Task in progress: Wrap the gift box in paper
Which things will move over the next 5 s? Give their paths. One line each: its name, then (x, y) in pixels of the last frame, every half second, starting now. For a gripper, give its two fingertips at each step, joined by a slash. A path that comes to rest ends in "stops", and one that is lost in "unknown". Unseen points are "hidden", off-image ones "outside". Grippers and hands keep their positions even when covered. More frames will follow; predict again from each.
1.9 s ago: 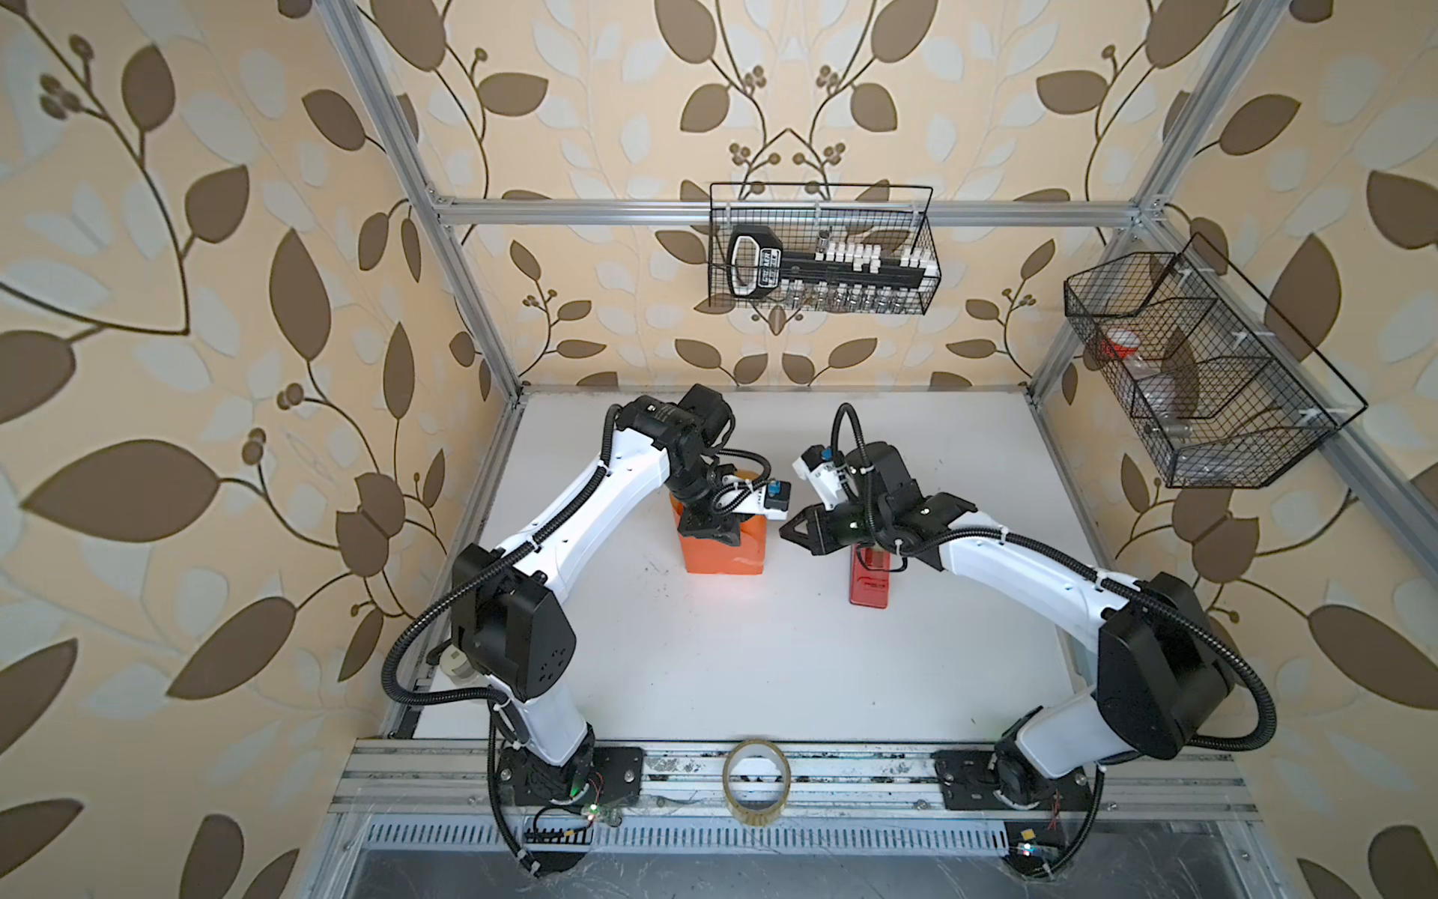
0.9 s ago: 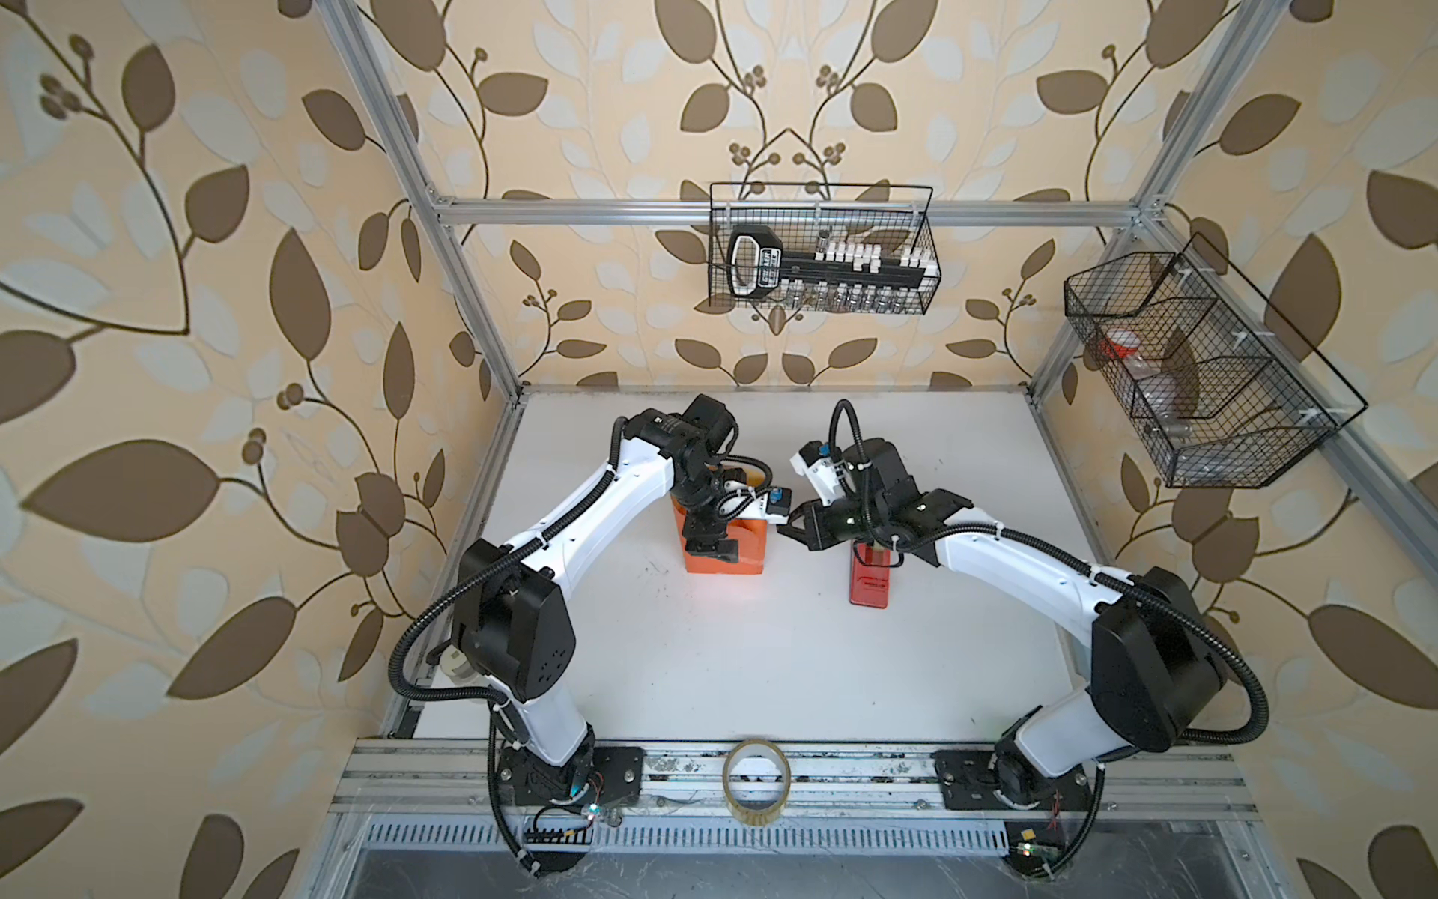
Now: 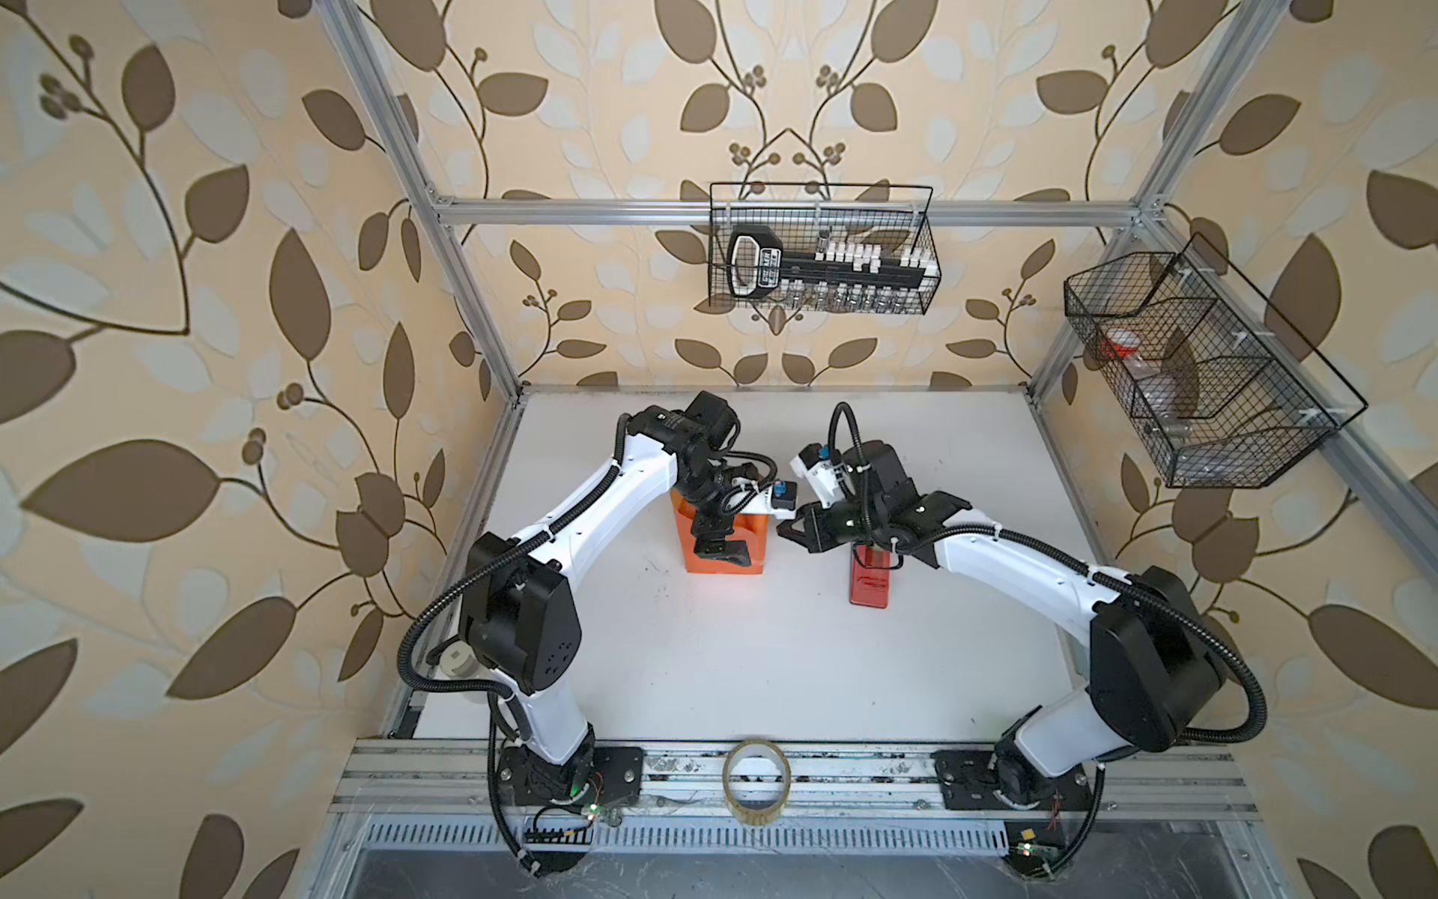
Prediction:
left gripper: (748, 564)/(748, 551) (739, 566)/(739, 551) (739, 557)/(739, 543) (740, 550)/(740, 538) (741, 546)/(742, 536) (741, 542)/(743, 533) (702, 520)/(708, 508) (652, 493)/(663, 477) (642, 492)/(651, 477) (686, 516)/(689, 507) (714, 523)/(714, 515)

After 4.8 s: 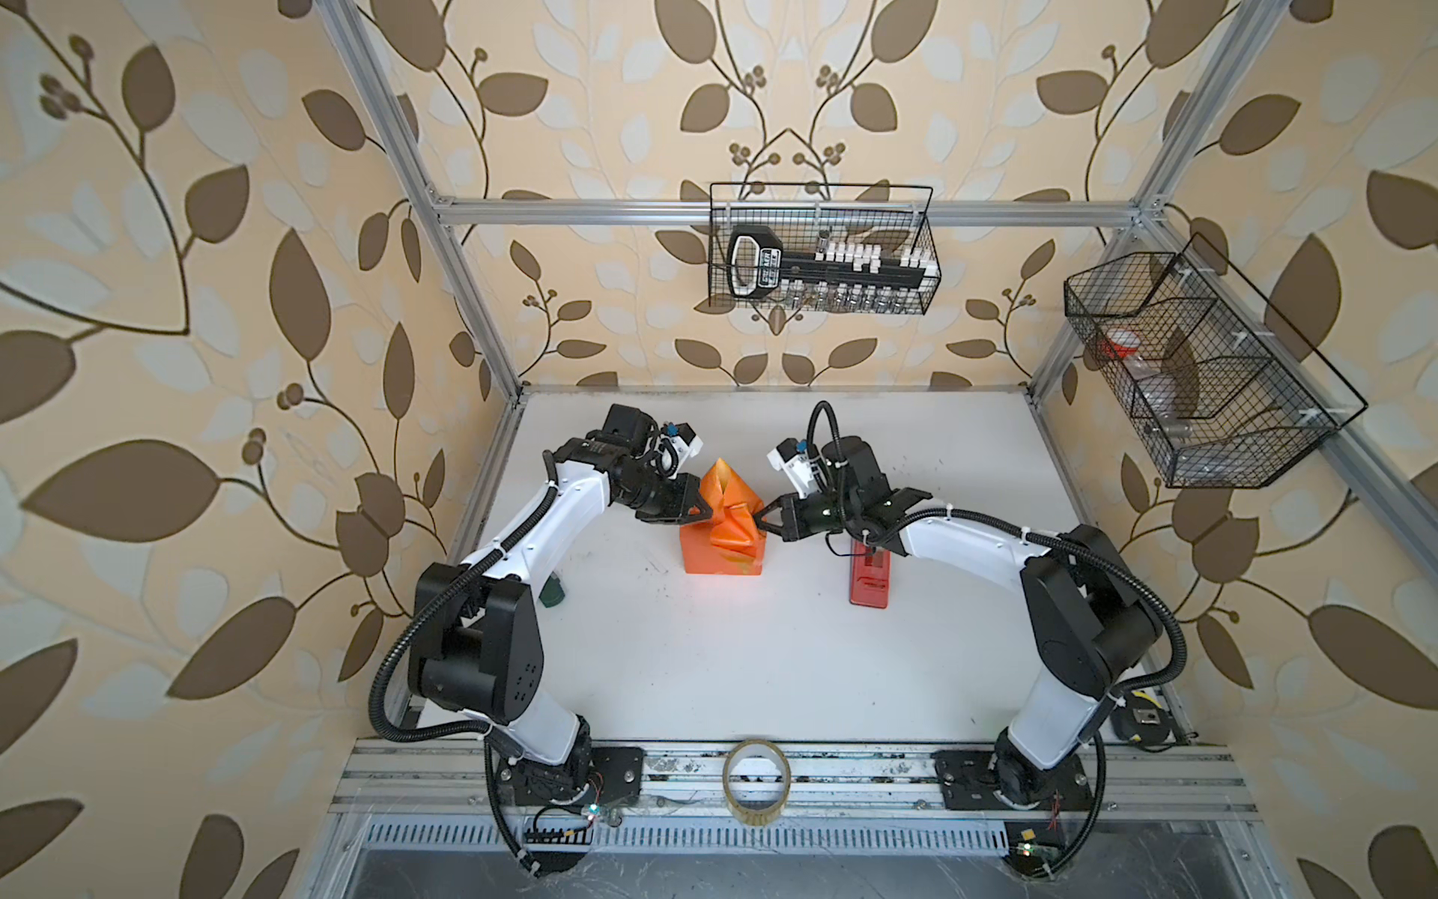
right gripper: (757, 526)/(755, 519) (755, 526)/(753, 519) (749, 525)/(746, 518) (739, 524)/(737, 517) (738, 524)/(736, 517) (737, 524)/(735, 517) (741, 522)/(739, 516) (755, 570)/(762, 543) (741, 601)/(755, 557) (731, 580)/(745, 534) (732, 556)/(740, 519)

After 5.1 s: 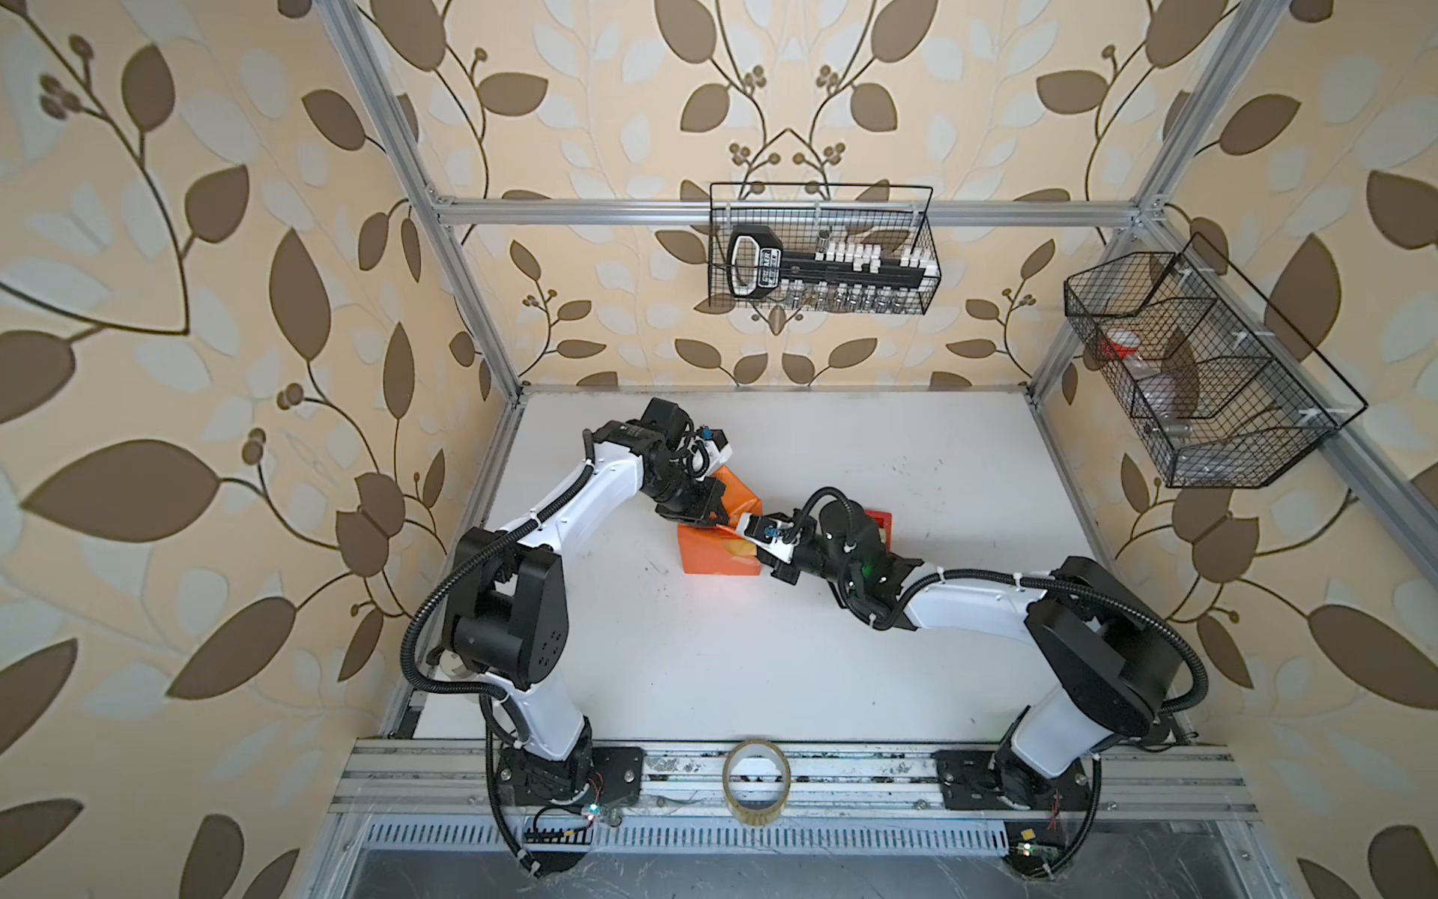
left gripper: (726, 526)/(728, 519) (724, 525)/(727, 518) (723, 520)/(726, 513) (701, 497)/(710, 485) (694, 544)/(703, 535) stops
right gripper: (733, 551)/(739, 517) (734, 543)/(737, 521) (735, 537)/(735, 526) (735, 537)/(735, 530) (733, 537)/(733, 530) (731, 537)/(731, 530) (731, 539)/(731, 532) (737, 545)/(737, 538) (739, 541)/(739, 533) (721, 532)/(721, 526) (715, 520)/(715, 513)

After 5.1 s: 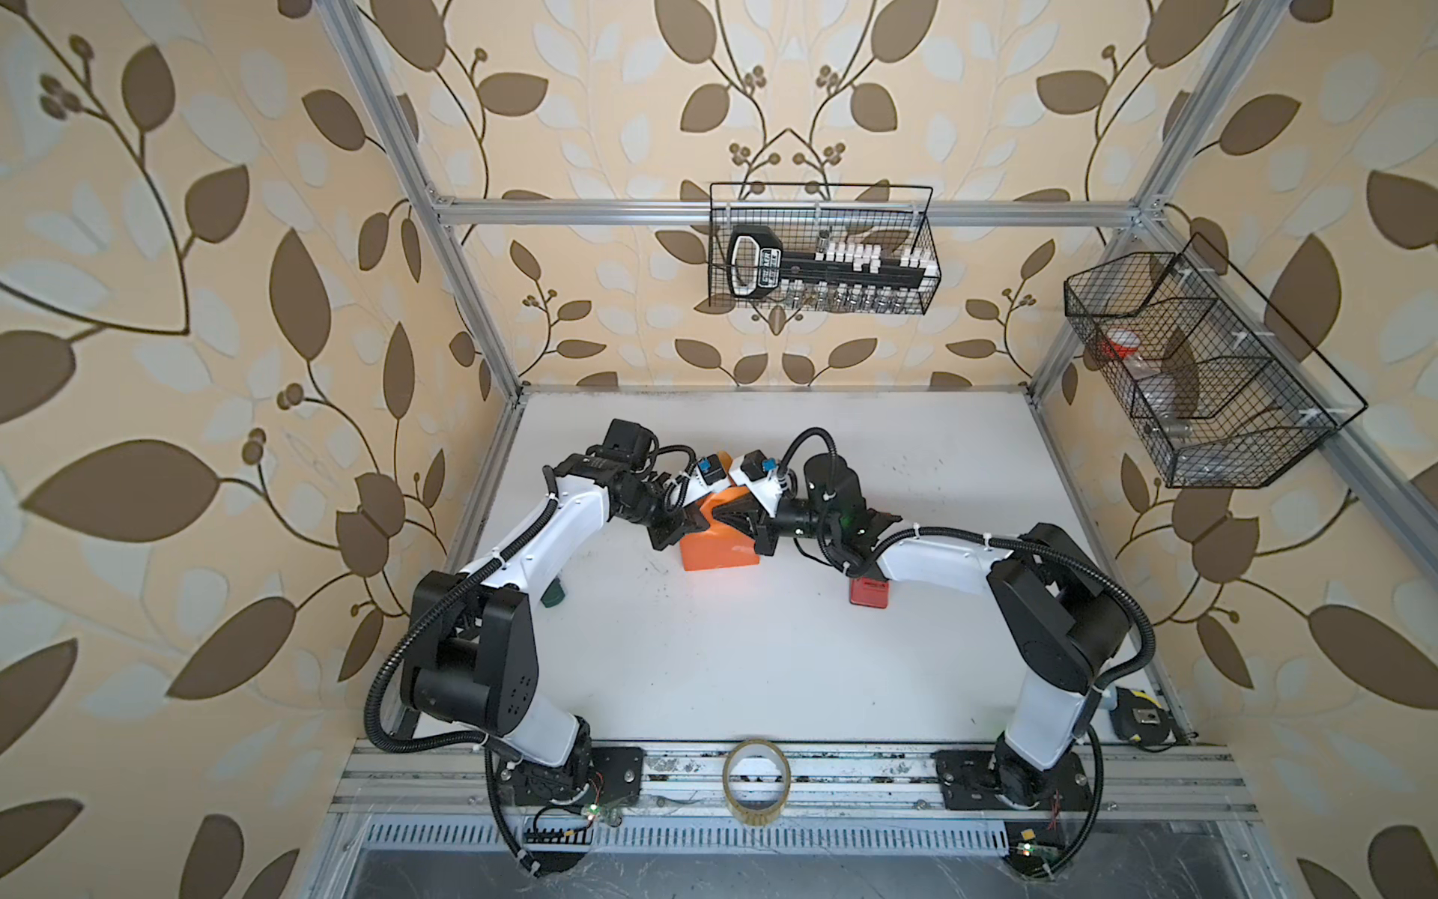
left gripper: (701, 535)/(708, 526) (703, 538)/(711, 529) (691, 527)/(702, 518) (691, 521)/(701, 512) (697, 515)/(705, 506) (697, 515)/(705, 506) (699, 517)/(708, 508) (710, 502)/(721, 495) stops

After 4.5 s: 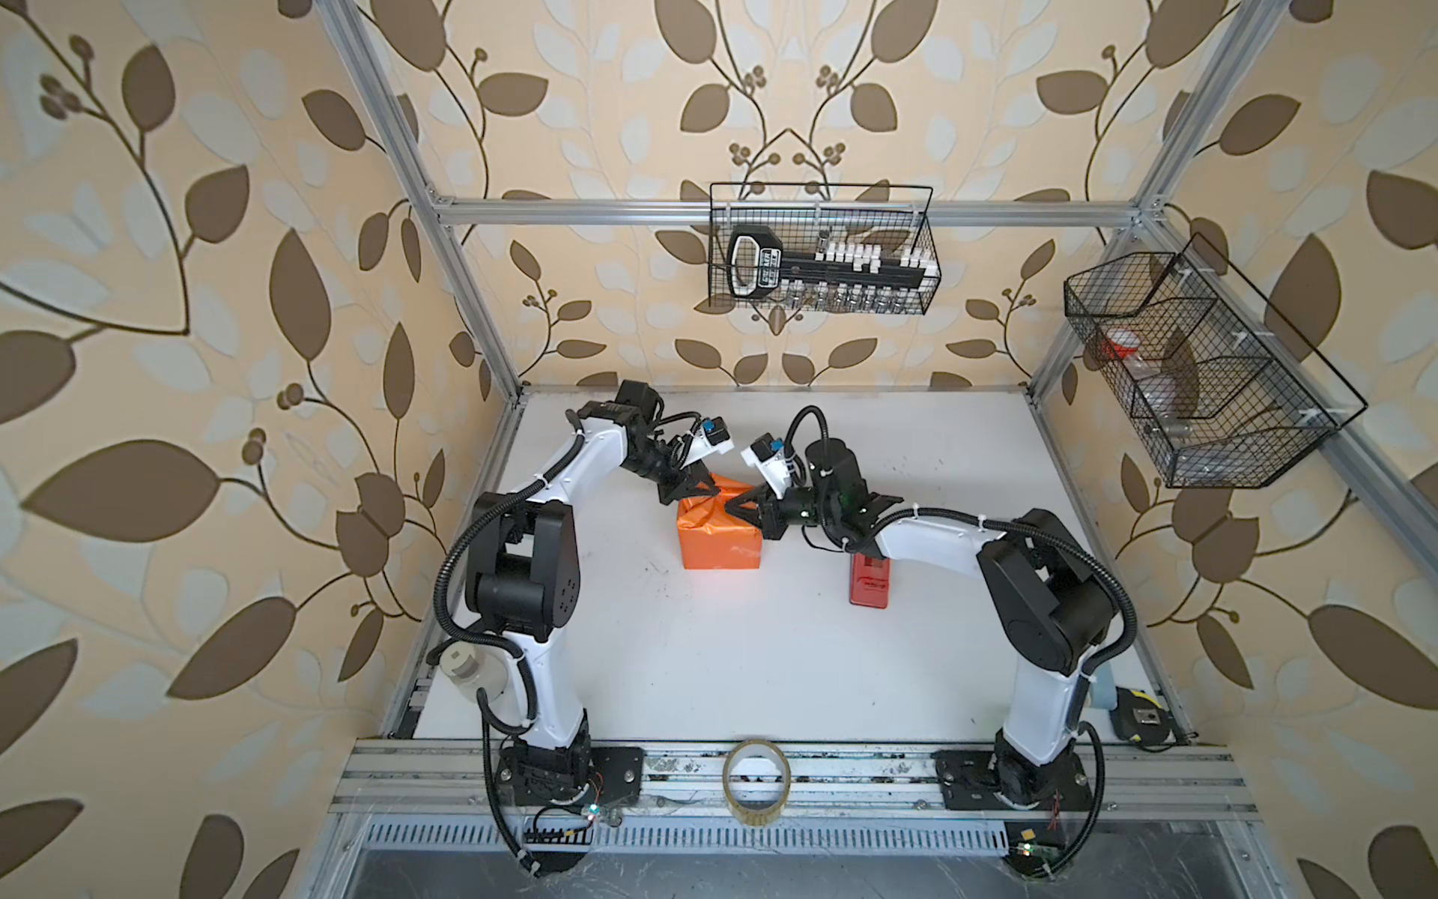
gift box in orange paper: (719, 526) (720, 527) (721, 532) (720, 540) (720, 549) stops
left gripper: (708, 497)/(719, 490) (709, 501)/(719, 494) (712, 508)/(721, 501) (719, 512)/(728, 504) (724, 525)/(733, 516) (726, 539)/(737, 528) (735, 544)/(744, 535) (733, 544)/(741, 535) (738, 546)/(747, 537) (715, 547)/(724, 538) (706, 546)/(712, 537)

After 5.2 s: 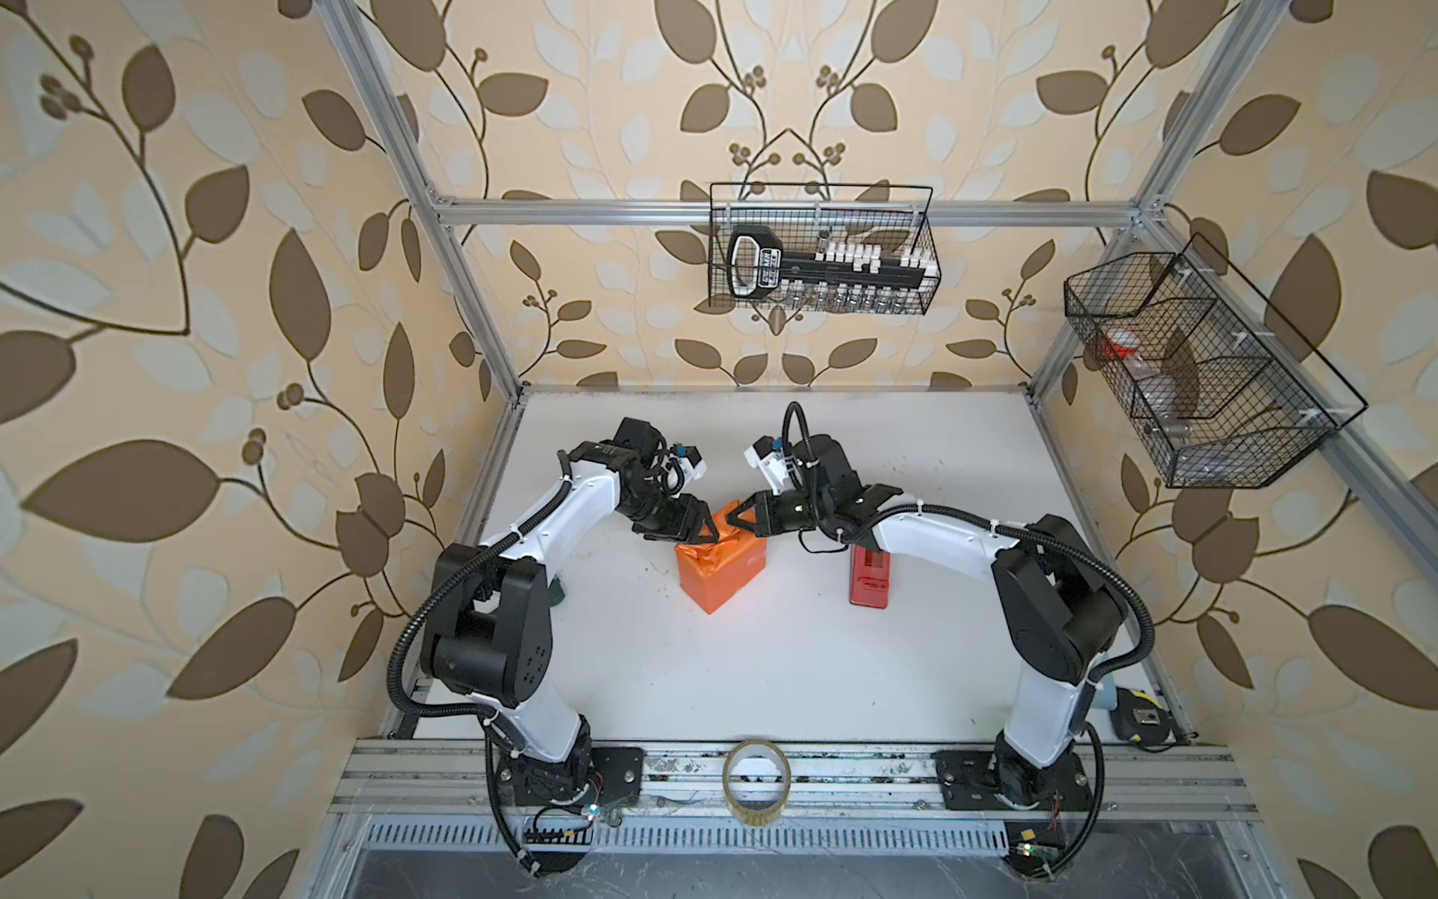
red tape dispenser: (870, 557) (870, 557) (870, 557) (870, 557) (870, 557) (869, 556) (865, 541) (859, 501) stops
right gripper: (726, 521)/(726, 515) (729, 526)/(727, 517) (733, 530)/(728, 519) (766, 547)/(760, 533) (871, 579)/(866, 563) (860, 591)/(853, 574) (854, 571)/(847, 556) (854, 516)/(848, 503) (889, 477)/(885, 468) (876, 493)/(873, 484) (863, 509)/(861, 500)

